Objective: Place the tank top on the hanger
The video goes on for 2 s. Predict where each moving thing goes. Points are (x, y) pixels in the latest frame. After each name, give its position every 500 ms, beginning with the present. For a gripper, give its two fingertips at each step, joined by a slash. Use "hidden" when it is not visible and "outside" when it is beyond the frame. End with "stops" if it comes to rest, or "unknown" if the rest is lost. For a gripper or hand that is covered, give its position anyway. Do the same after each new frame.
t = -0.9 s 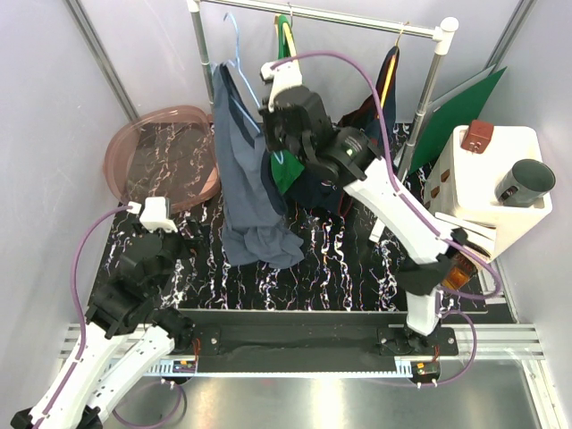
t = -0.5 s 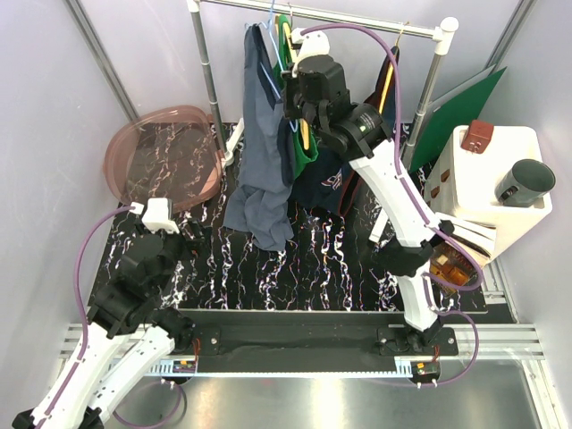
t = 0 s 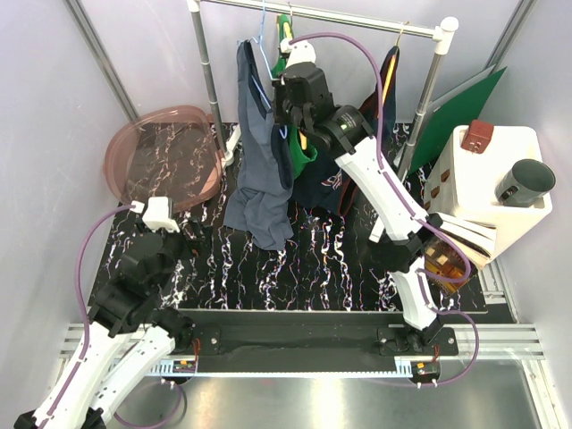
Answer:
robot's right gripper: (277, 103)/(277, 103) (259, 110)/(289, 108) (258, 100)/(295, 93) (266, 211)/(292, 185) (334, 216)/(366, 203)

